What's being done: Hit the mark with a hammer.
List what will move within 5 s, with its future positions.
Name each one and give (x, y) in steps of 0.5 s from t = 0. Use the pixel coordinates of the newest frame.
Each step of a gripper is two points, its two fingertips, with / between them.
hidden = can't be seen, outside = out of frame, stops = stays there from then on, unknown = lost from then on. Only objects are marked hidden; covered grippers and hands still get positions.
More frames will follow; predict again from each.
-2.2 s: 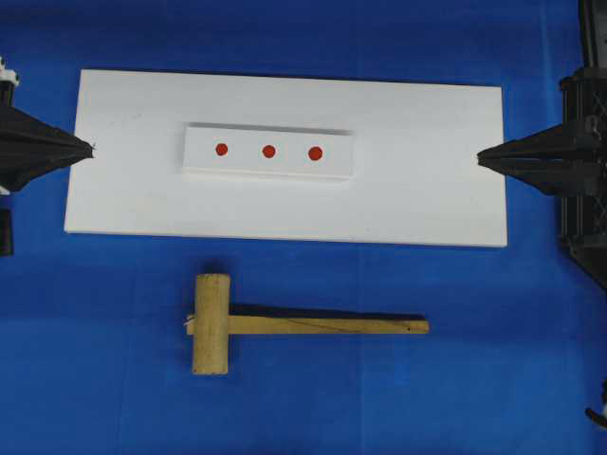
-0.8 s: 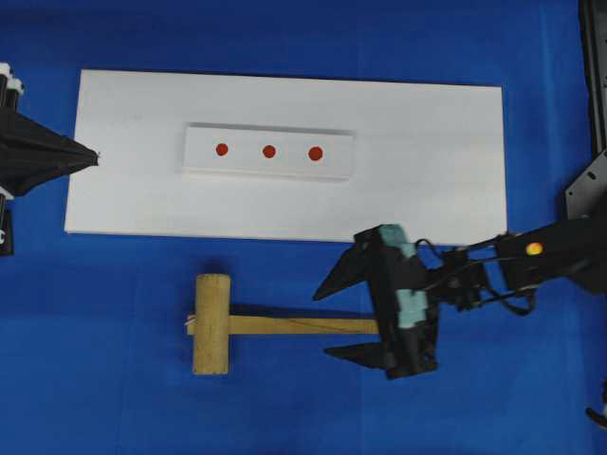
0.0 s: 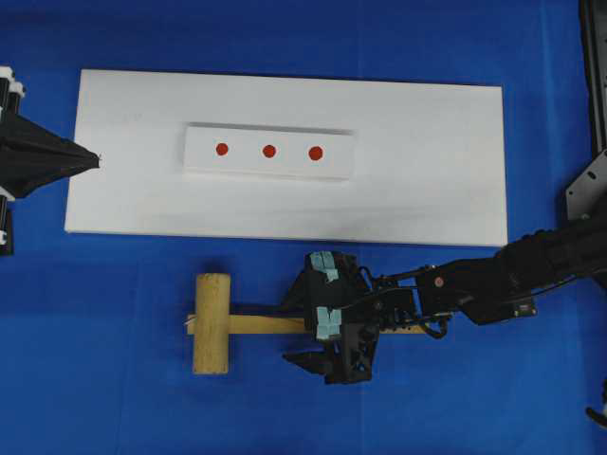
wooden mallet: (306, 325) (308, 328) (312, 326) (310, 307) (309, 209) (295, 175) (281, 162) (283, 155) stops
robot's left gripper: (97, 155)/(96, 160) (97, 155)/(96, 160) (97, 155)/(97, 160) (97, 155)/(97, 160) (98, 155)/(97, 160) (97, 155)/(97, 160) (97, 154)/(96, 159) (97, 155)/(97, 159) (100, 138)/(95, 176) (116, 131)/(104, 197) (169, 129)/(161, 196)
robot's right gripper: (285, 363)/(287, 304) (289, 337)/(290, 327) (285, 337)/(284, 327) (290, 318)/(290, 307) (276, 207)/(278, 196) (273, 177)/(274, 166) (260, 174)/(258, 162) (258, 166)/(255, 155) stops

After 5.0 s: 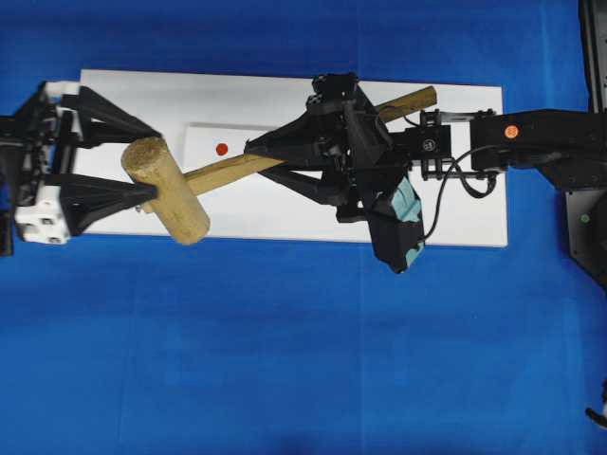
wooden mallet: (283, 154) (284, 150) (285, 150) (280, 158) (280, 159) (281, 162) (281, 166) (282, 169) (283, 168) (283, 168) (291, 148)
robot's left gripper: (168, 129)/(160, 195) (194, 143)/(191, 184) (195, 149)/(193, 180) (194, 149)/(193, 180) (194, 152)/(193, 190) (195, 151)/(194, 192) (198, 160)/(195, 202) (198, 161)/(195, 202) (198, 160)/(195, 203) (192, 147)/(187, 209) (113, 132)/(108, 193)
robot's right gripper: (258, 164)/(255, 153) (258, 161)/(255, 150) (259, 159)/(257, 147) (273, 182)/(258, 122) (285, 197)/(272, 119) (290, 202)/(284, 123) (276, 205)/(273, 134) (276, 173)/(276, 166) (276, 173)/(276, 167) (276, 173)/(276, 167) (303, 175)/(304, 169)

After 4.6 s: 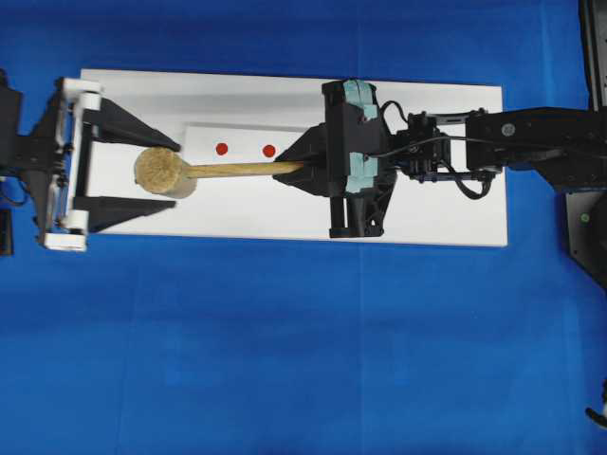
wooden mallet: (284, 168) (293, 143) (303, 119) (307, 107) (315, 134) (337, 136) (353, 136) (362, 154) (386, 150) (413, 140) (418, 149)
robot's left gripper: (181, 143)/(177, 204) (101, 131)/(97, 193) (95, 133)/(91, 194) stops
robot's right gripper: (278, 173)/(279, 167) (306, 175)/(306, 169) (307, 147)/(308, 141) (307, 114)/(309, 108) (312, 158)/(314, 153) (316, 145)/(317, 140) (368, 136)/(370, 131) (358, 165)/(360, 160) (378, 145)/(379, 140) (422, 132)/(423, 126) (409, 171)/(411, 166)

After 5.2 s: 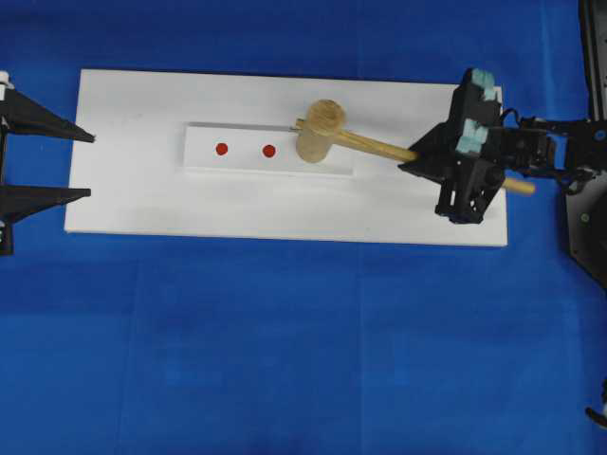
wooden mallet: (414, 157) (421, 136) (368, 149) (299, 145) (289, 147) (287, 150) (287, 151) (286, 157) (284, 163) stops
robot's left gripper: (96, 134)/(92, 194) (96, 133)/(92, 194) (96, 128)/(92, 190) (98, 131)/(95, 192) (121, 114)/(122, 184) (194, 111)/(198, 185) (207, 112)/(211, 181) (208, 127)/(211, 167) (208, 127)/(211, 167) (207, 129)/(210, 169) (199, 132)/(205, 162)
robot's right gripper: (407, 167)/(408, 162) (409, 145)/(410, 140) (356, 157)/(357, 152) (290, 155)/(291, 150) (288, 155)/(289, 150) (288, 159)/(289, 154) (288, 158)/(289, 152) (288, 162)/(289, 156) (289, 162)/(290, 157) (287, 192)/(298, 129) (288, 192)/(298, 128)

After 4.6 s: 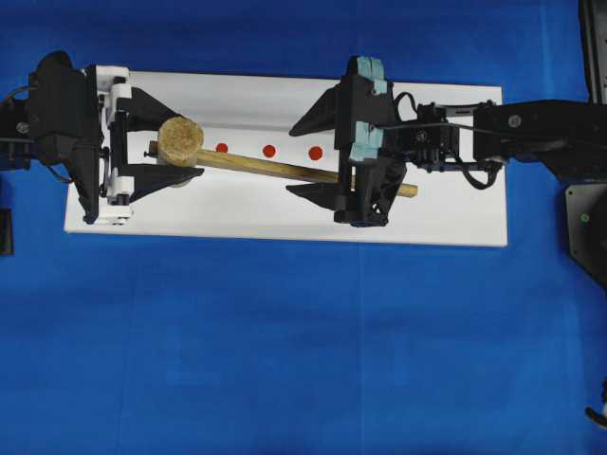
wooden mallet: (283, 171) (282, 165) (282, 160) (283, 167) (284, 172) (284, 173) (283, 174) (291, 177) (303, 179) (300, 206) (294, 252)
robot's left gripper: (207, 130)/(209, 169) (196, 134)/(204, 156) (190, 154)/(200, 156) (190, 165)/(199, 168) (190, 170)/(199, 174) (191, 170)/(200, 174) (189, 168)/(203, 175) (149, 164)/(166, 174) (124, 157)/(134, 171) (130, 139)/(134, 193) (135, 122)/(135, 191)
robot's right gripper: (287, 192)/(298, 128) (288, 192)/(298, 128) (289, 192)/(296, 126) (291, 184)/(292, 150) (292, 176)/(292, 165) (292, 178)/(292, 167) (291, 179)/(291, 169) (291, 182)/(292, 171) (297, 184)/(298, 173) (293, 211)/(294, 201) (292, 248)/(293, 237)

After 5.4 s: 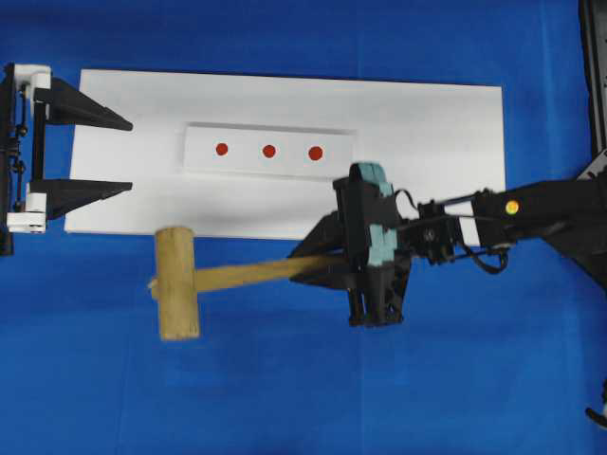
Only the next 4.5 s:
wooden mallet: (293, 268) (296, 285) (299, 303) (302, 317) stops
robot's left gripper: (135, 121)/(135, 190) (135, 121)/(135, 189) (135, 119)/(135, 187) (135, 117)/(136, 185) (134, 116)/(136, 184) (133, 118)/(134, 185) (132, 118)/(133, 186) (112, 122)/(111, 191) (81, 126)/(78, 196) unknown
robot's right gripper: (292, 274)/(293, 264) (298, 301)/(298, 291) (302, 311)/(302, 302) (309, 322)/(309, 313) (313, 348)/(314, 301) (313, 338)/(313, 279) (308, 289)/(308, 226) (367, 223)/(371, 159) (483, 204)/(484, 138) unknown

